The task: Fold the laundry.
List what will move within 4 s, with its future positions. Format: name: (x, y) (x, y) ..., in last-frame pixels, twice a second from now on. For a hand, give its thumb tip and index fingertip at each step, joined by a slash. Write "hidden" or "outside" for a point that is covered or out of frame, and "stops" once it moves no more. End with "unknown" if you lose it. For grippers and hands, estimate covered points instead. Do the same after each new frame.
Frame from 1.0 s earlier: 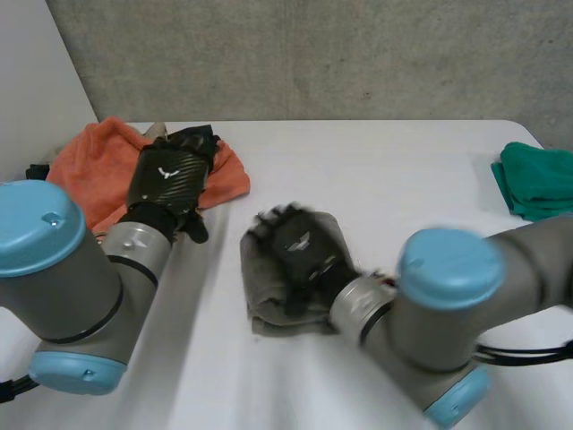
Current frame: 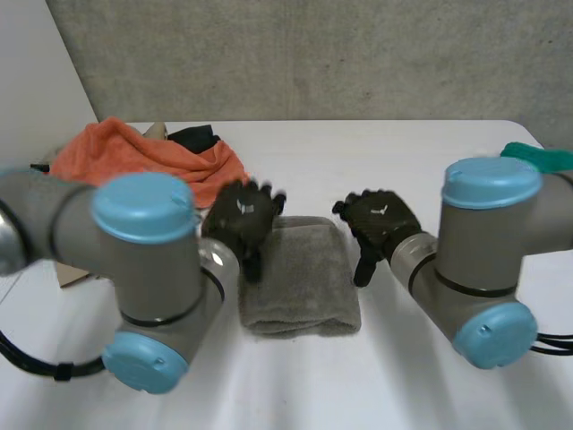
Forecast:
folded grey towel: (298, 276) (298, 274) (296, 261) (414, 204) (535, 81) (547, 151) (552, 166) stops
left black robot hand: (253, 279)/(282, 194) (286, 261)/(337, 161) (299, 252)/(359, 148) (286, 240)/(343, 138) (282, 238)/(339, 137) (281, 239)/(336, 139) (299, 260)/(363, 155) (294, 238)/(354, 128) (117, 185)/(141, 117)
right black robot hand: (360, 283)/(335, 210) (332, 310)/(307, 246) (316, 297)/(296, 248) (432, 213)/(416, 169) (557, 95)/(551, 49) outside outside outside (418, 283)/(385, 203)

